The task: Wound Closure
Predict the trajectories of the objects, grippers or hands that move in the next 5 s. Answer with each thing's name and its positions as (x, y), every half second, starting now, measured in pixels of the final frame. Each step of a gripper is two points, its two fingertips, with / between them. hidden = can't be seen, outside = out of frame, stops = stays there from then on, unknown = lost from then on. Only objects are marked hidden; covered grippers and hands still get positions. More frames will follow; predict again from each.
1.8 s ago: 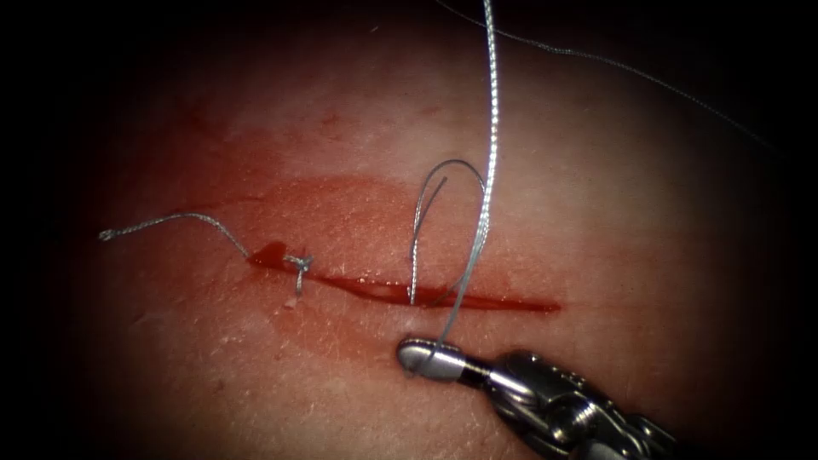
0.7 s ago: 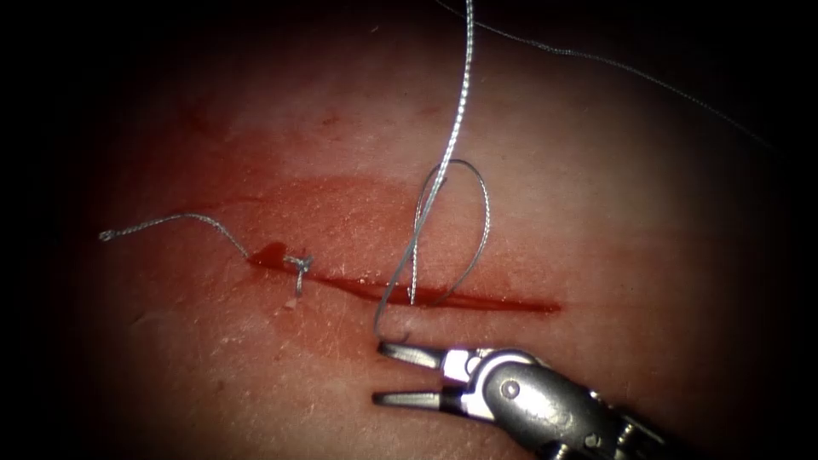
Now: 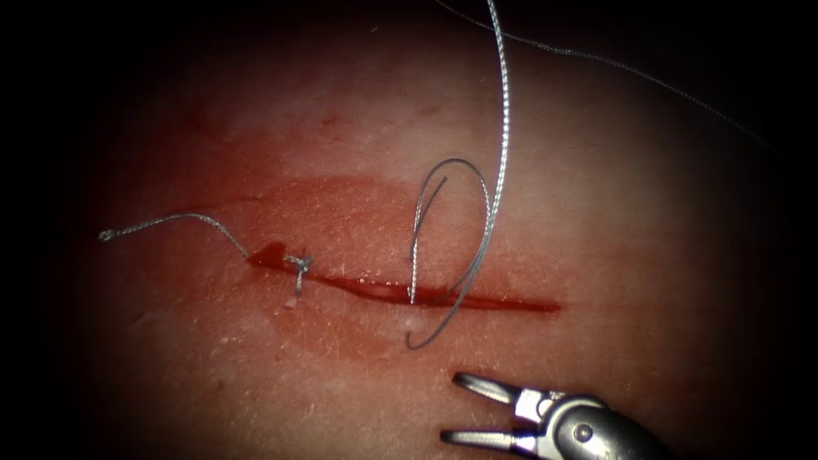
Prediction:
curved suture needle: hidden hidden hidden hidden hidden hidden hidden (386, 163) (359, 157) (287, 156) (276, 199)
gray braided suture thread: (464, 210) (463, 210) (463, 210) (550, 243) (614, 271) (584, 277) (555, 284) (539, 279) (539, 237) (538, 202) (541, 198)
left gripper: outside outside outside outside outside outside outside (387, 154)/(387, 167) (353, 142)/(366, 174) (307, 103)/(321, 132) (502, 86)/(473, 130)
right gripper: (442, 437)/(455, 378) (421, 368)/(435, 321) (389, 345)/(392, 335) (548, 363)/(552, 353) (676, 378)/(680, 367) outside outside (778, 322)/(782, 318) (644, 277)/(664, 254) (509, 231)/(546, 190) outside

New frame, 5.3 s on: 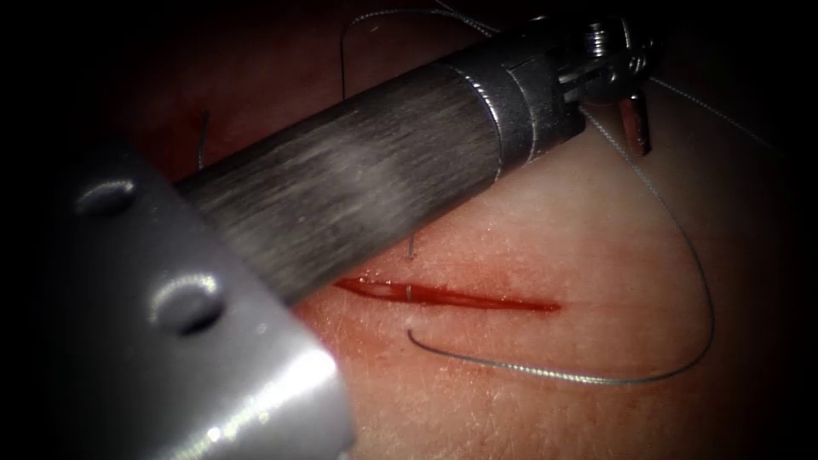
gray braided suture thread: (541, 198) (541, 198) (541, 198) (541, 203) (541, 203) (543, 200) (490, 192) (433, 177) (417, 167) (427, 184) (438, 185)
left gripper: (706, 61)/(643, 153) (665, 140)/(579, 248) (711, 164)/(648, 255) (688, 222)/(679, 235) (709, 175)/(656, 245) (681, 231)/(666, 250) (537, 176)/(531, 187) (397, 109)/(393, 123) (379, 131)/(377, 143) (414, 184)/(410, 211) (440, 165)/(429, 238)
right gripper: outside outside outside outside outside outside outside (654, 202)/(676, 177) (514, 246)/(552, 207) (472, 207)/(507, 170) (484, 179)/(491, 169)

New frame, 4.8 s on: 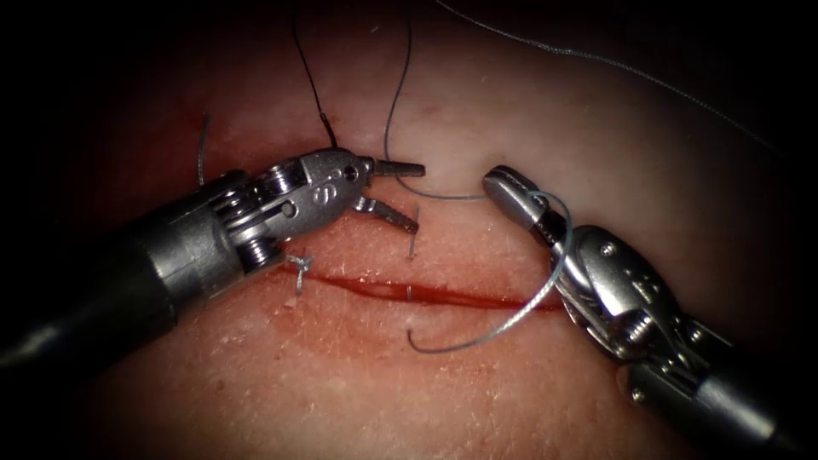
gray braided suture thread: (438, 185) (438, 185) (438, 185) (430, 174) (414, 162) (400, 174) (404, 199) (398, 185) (387, 182) (380, 185) (378, 188)
left gripper: (424, 170)/(417, 230) (472, 155)/(455, 255) (499, 159)/(486, 254) (472, 168)/(473, 205) (428, 170)/(427, 183) (401, 236)/(399, 247) (419, 308)/(416, 321) (424, 274)/(420, 286) (397, 256)/(394, 267) (380, 261)/(377, 272) (386, 282)/(382, 293)
right gripper: (486, 180)/(492, 170) (482, 175)/(489, 166) (478, 174)/(486, 164) (473, 189)/(500, 165) (448, 216)/(483, 185) (433, 193)/(441, 183) (406, 193)/(414, 181) (400, 251)/(402, 239) (380, 281)/(381, 268) (375, 267)/(378, 254) (396, 225)/(406, 213)

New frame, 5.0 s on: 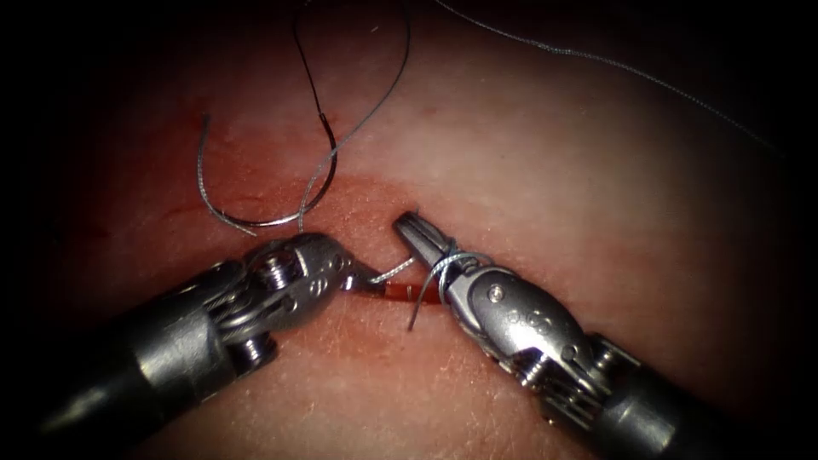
gray braided suture thread: (378, 188) (381, 192) (377, 198) (375, 198) (372, 170) (382, 161) stops
left gripper: (386, 282)/(382, 293) (381, 282)/(378, 294) (384, 312)/(380, 323) (389, 317)/(384, 327) (385, 222)/(382, 232) (413, 192)/(410, 200) (427, 181)/(423, 187) (416, 160)/(411, 166) (420, 128)/(415, 134) (424, 96)/(419, 101) (415, 71)/(410, 75)
right gripper: (396, 225)/(406, 213) (405, 249)/(414, 240) (398, 248)/(439, 223) (385, 241)/(432, 215) (406, 229)/(424, 214) (425, 255)/(434, 244) (434, 297)/(439, 286) (425, 342)/(427, 329) (408, 372)/(410, 360) (391, 402)/(392, 390) (380, 425)/(380, 413)

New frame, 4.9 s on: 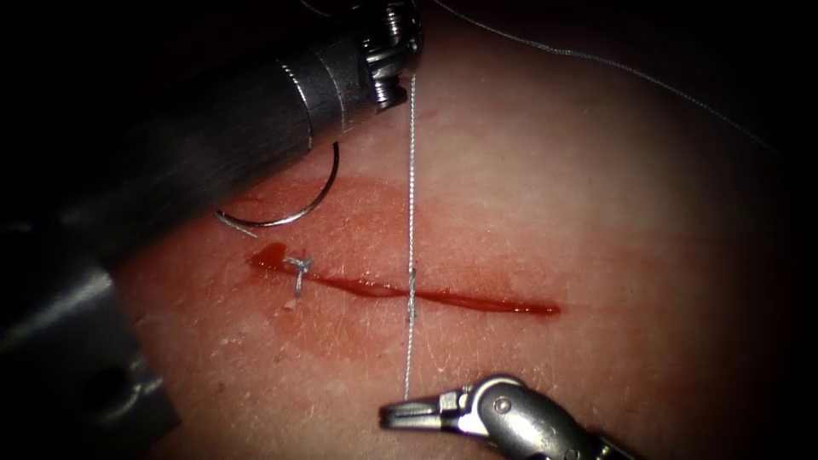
gray braided suture thread: (382, 157) (381, 161) (381, 166) (381, 168) (381, 170) (386, 174) (392, 165) (367, 159) (352, 163) (358, 168) (361, 175)
left gripper: (415, 69)/(410, 74) (412, 77)/(406, 80) (413, 82)/(408, 86) (413, 82)/(408, 86) (413, 82)/(408, 86) (424, 53)/(420, 60) (422, 49)/(420, 59) (383, 120)/(382, 131) (364, 148)/(364, 161) (368, 131)/(370, 145) (370, 138)/(373, 152)
right gripper: (381, 423)/(381, 410) (378, 436)/(378, 423) (380, 446)/(380, 433) (380, 451)/(380, 440) (381, 456)/(381, 445) (382, 453)/(390, 399) (404, 364)/(413, 329) (357, 223)/(363, 213) (342, 259)/(358, 224) (390, 332)/(417, 269) (425, 278)/(451, 221)

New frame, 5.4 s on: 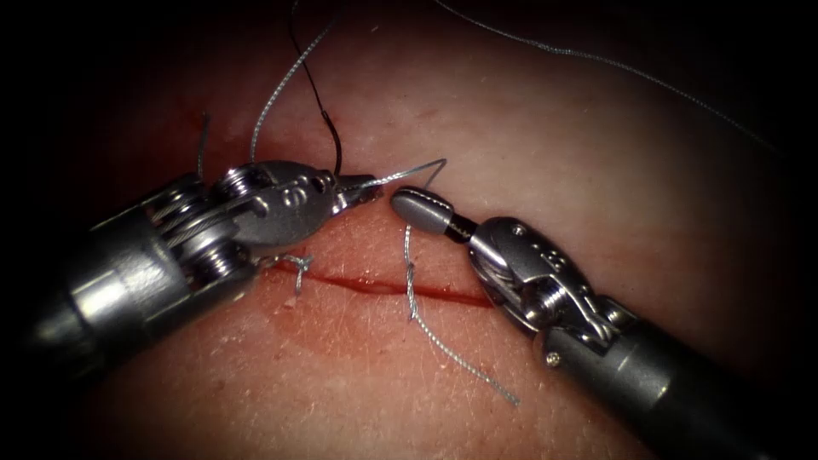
gray braided suture thread: (364, 187) (373, 197) (376, 197) (376, 198) (383, 197) (381, 201) (381, 201) (377, 201) (376, 199) stops
left gripper: (380, 180)/(381, 193) (396, 256)/(397, 267) (399, 227)/(399, 238) (404, 190)/(405, 201) (422, 224)/(422, 235) (426, 264)/(426, 277) (423, 277)/(423, 289) (409, 253)/(409, 265) (403, 232)/(403, 243) (420, 226)/(420, 238) (406, 238)/(406, 249)
right gripper: (392, 202)/(397, 192) (391, 190)/(394, 180) (380, 231)/(382, 220) (415, 314)/(415, 304) (452, 322)/(454, 312) (428, 201)/(433, 190) (445, 221)/(449, 211) (413, 247)/(416, 237) (396, 268)/(399, 258) (434, 268)/(437, 257) (438, 275)/(442, 264)

